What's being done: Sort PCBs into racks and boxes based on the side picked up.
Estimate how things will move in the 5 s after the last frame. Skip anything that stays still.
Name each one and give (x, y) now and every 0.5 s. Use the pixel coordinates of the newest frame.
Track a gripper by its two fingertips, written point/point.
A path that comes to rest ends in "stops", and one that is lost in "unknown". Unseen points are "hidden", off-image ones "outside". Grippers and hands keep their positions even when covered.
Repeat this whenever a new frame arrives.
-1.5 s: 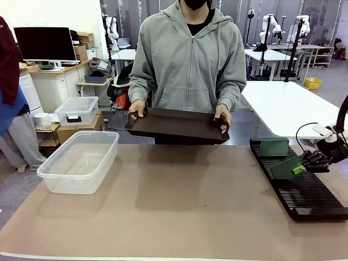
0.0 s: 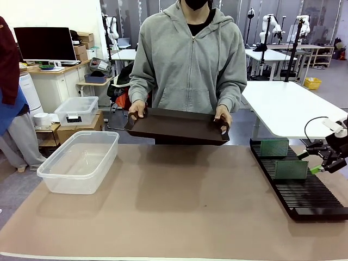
robot's right gripper: (299, 158)/(310, 171) (302, 151)/(312, 165) (301, 153)/(312, 166) (301, 152)/(312, 166) (308, 139)/(319, 151) (328, 114)/(339, 122) (347, 79)/outside outside outside outside outside

